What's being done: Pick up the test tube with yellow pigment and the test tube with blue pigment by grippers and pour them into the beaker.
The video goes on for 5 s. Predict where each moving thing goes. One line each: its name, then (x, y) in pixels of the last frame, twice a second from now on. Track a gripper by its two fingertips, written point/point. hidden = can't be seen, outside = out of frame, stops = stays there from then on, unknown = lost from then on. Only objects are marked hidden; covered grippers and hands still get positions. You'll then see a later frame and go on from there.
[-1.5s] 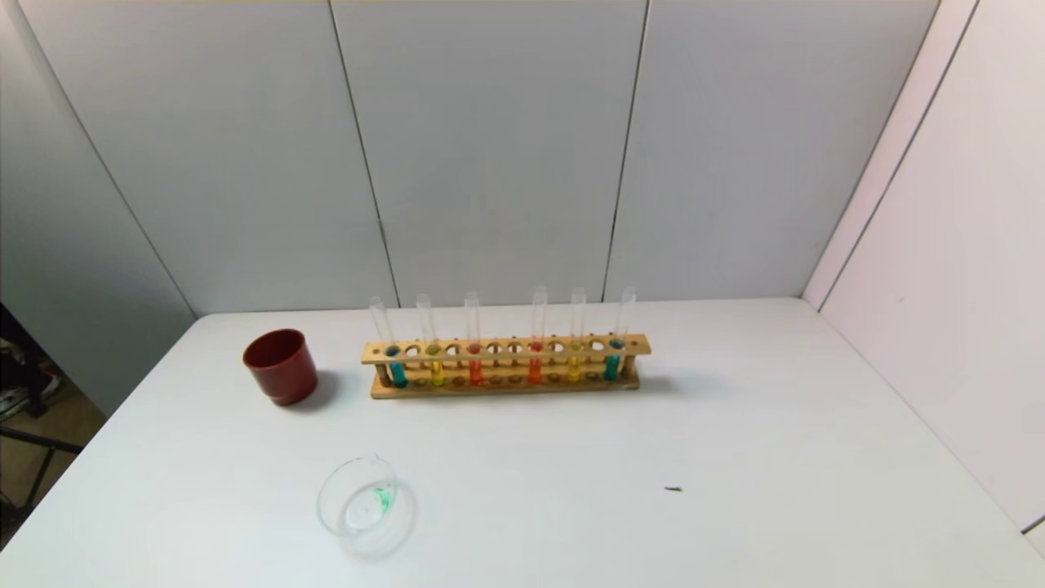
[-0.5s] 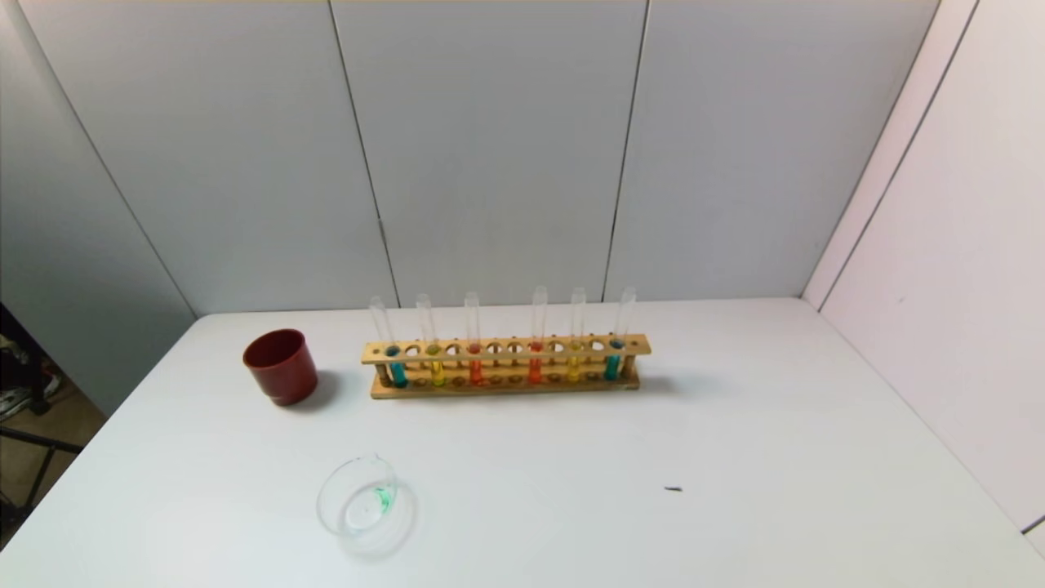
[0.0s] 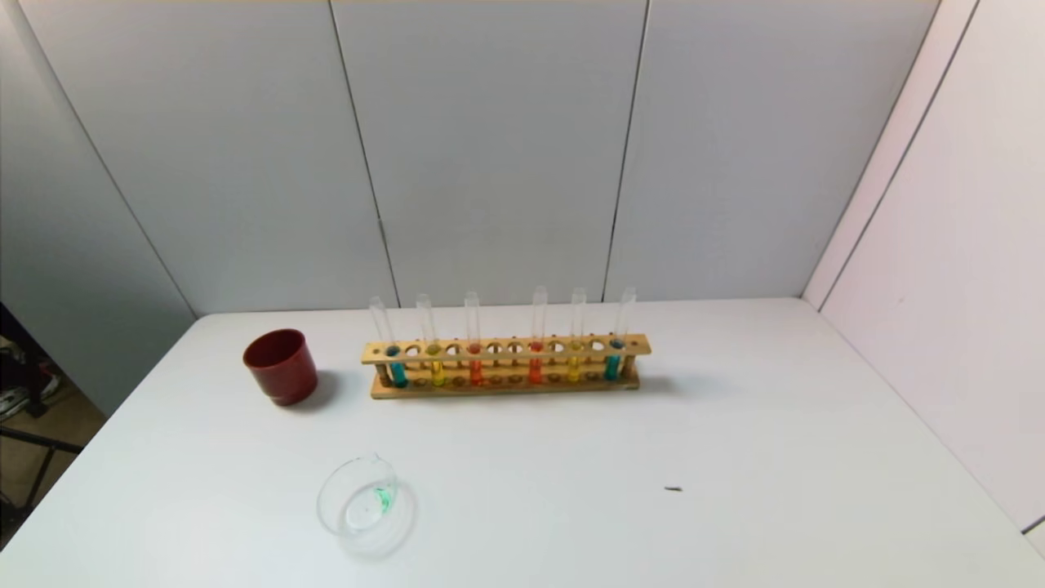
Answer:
robot's left gripper: outside outside outside/(126, 344) (177, 277)/(271, 284) (285, 297)/(364, 304) (320, 308)/(391, 315) (329, 309)/(398, 314) (342, 304)/(396, 308) (372, 308)/(382, 308) (374, 309)/(384, 310) (367, 296)/(377, 296)

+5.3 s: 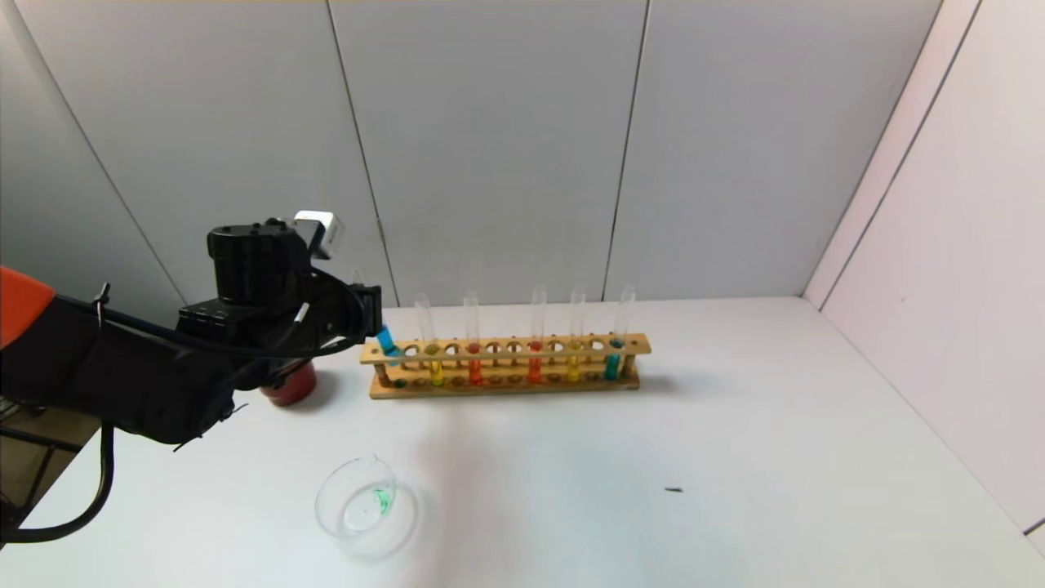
test tube with blue liquid: (374, 315) (369, 299) (372, 271) (318, 307) (251, 385) (188, 460) (167, 481) (199, 495) (230, 509) (257, 523) (255, 536)
robot's left gripper: (359, 283)/(370, 284) (359, 258)/(370, 259) (361, 227)/(373, 229) (319, 245)/(332, 248) (238, 328)/(253, 332) (190, 403)/(206, 411) (189, 424)/(202, 434) (225, 435)/(236, 445) (273, 452)/(281, 462) (293, 477)/(299, 489) (298, 498)/(302, 511)

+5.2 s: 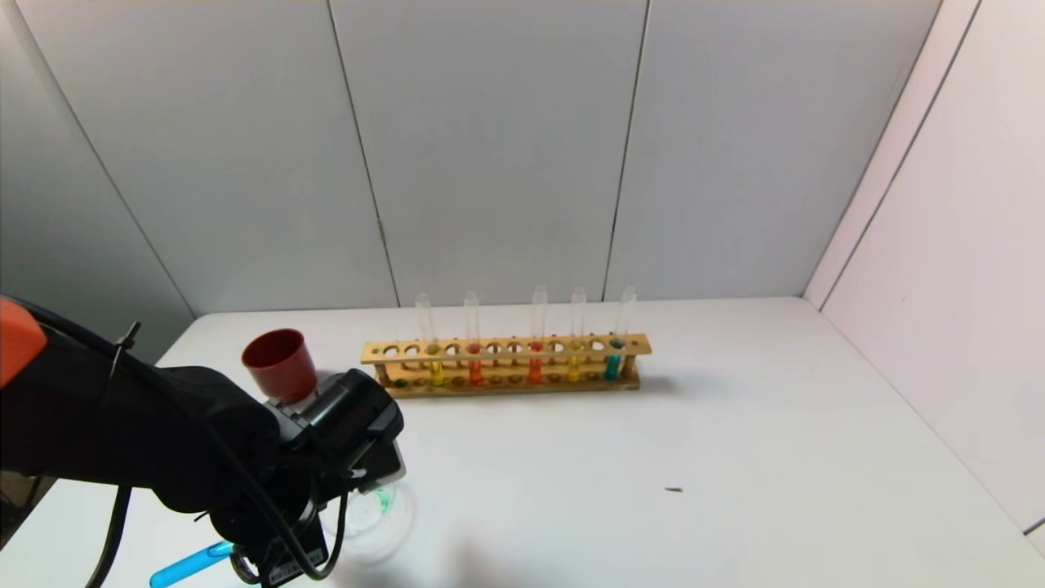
test tube with blue liquid: (248, 541) (244, 533) (236, 530) (238, 521) (238, 515) (242, 505) (253, 500) (255, 501) (253, 500) (251, 499) (244, 480)

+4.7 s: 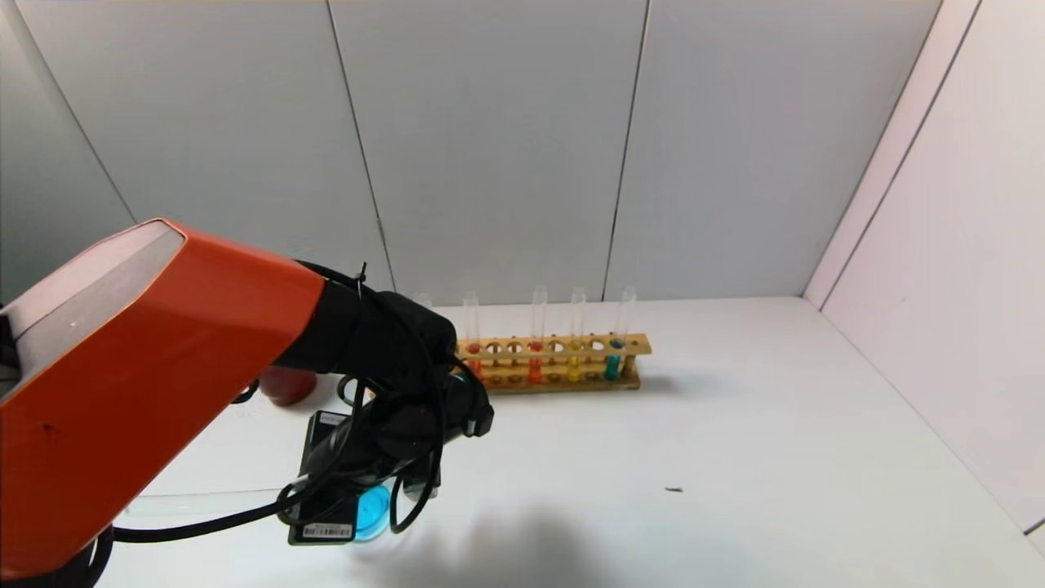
test tube with blue liquid: (250, 498) (238, 464) (226, 429) (220, 383) (238, 300) (266, 268) (273, 274) (277, 291) (283, 312) (288, 337) (290, 343)
robot's left gripper: (308, 483)/(305, 498) (310, 472)/(316, 486) (285, 399)/(298, 406) (228, 319)/(243, 323) (233, 250)/(246, 252) (265, 222)/(277, 223) (270, 235)/(282, 236) (271, 244)/(283, 245) (280, 272)/(291, 273) (283, 300)/(294, 300) (279, 313)/(293, 314)

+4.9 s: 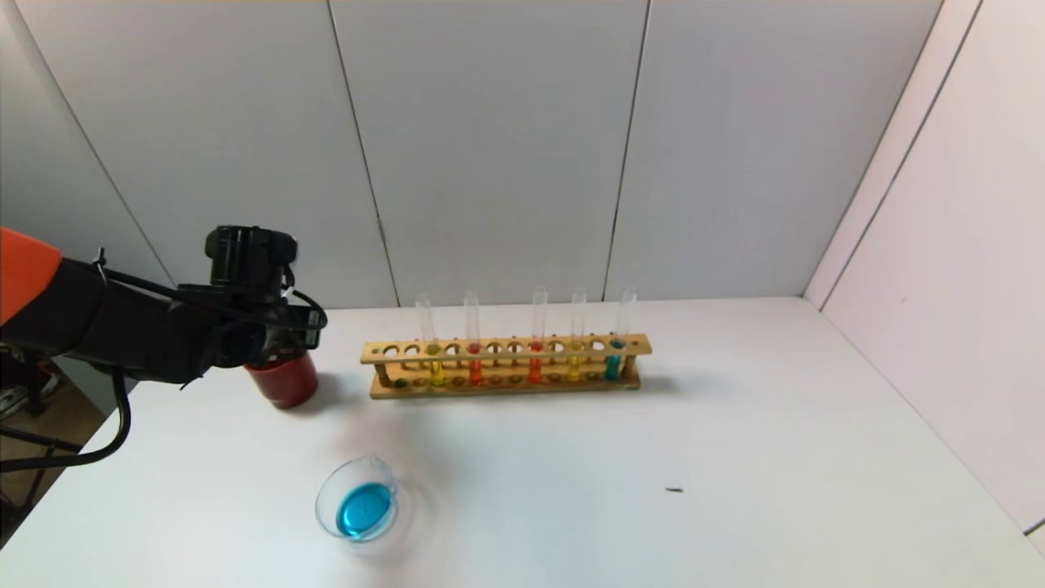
robot's left gripper: (282, 314)/(293, 315) (255, 306)/(302, 308) (238, 278)/(321, 285) (276, 296)/(366, 295) (338, 324)/(423, 322) (383, 322)/(459, 321) (388, 319)/(459, 316) (392, 310)/(463, 309) (396, 313)/(463, 313) (418, 310)/(439, 310) (422, 311)/(433, 311)

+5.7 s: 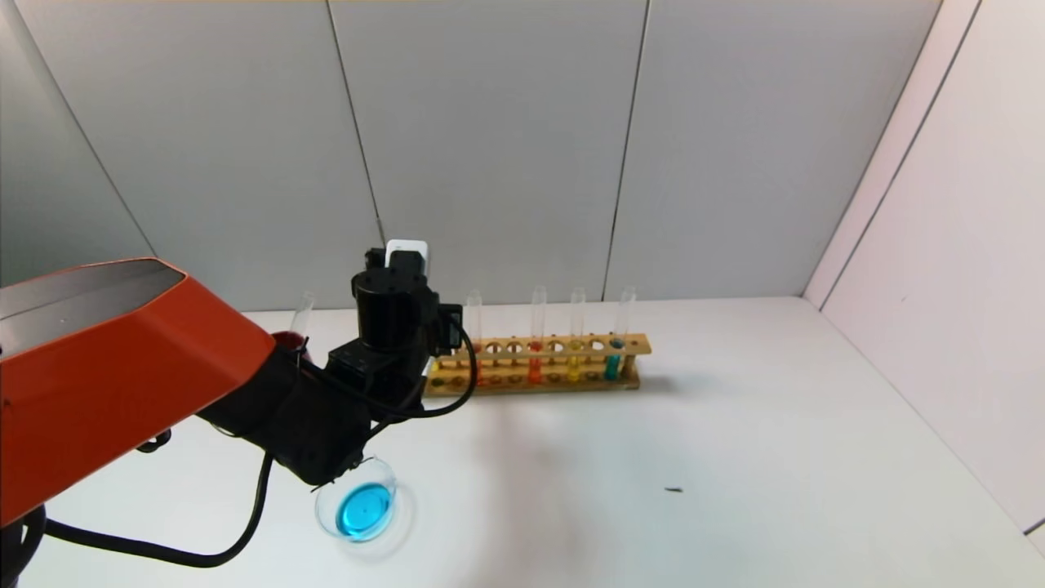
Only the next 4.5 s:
test tube with yellow liquid: (429, 330) (428, 315) (420, 292) (403, 270) (358, 258) (261, 315) (182, 392) (160, 440) (178, 470) (199, 497)
robot's left gripper: (418, 291)/(429, 291) (414, 275)/(426, 275) (410, 256)/(422, 256) (398, 211)/(411, 211) (350, 202)/(365, 202) (259, 255)/(277, 255) (164, 339)/(183, 342) (185, 380)/(201, 389) (209, 412)/(221, 424) (255, 441)/(263, 454)

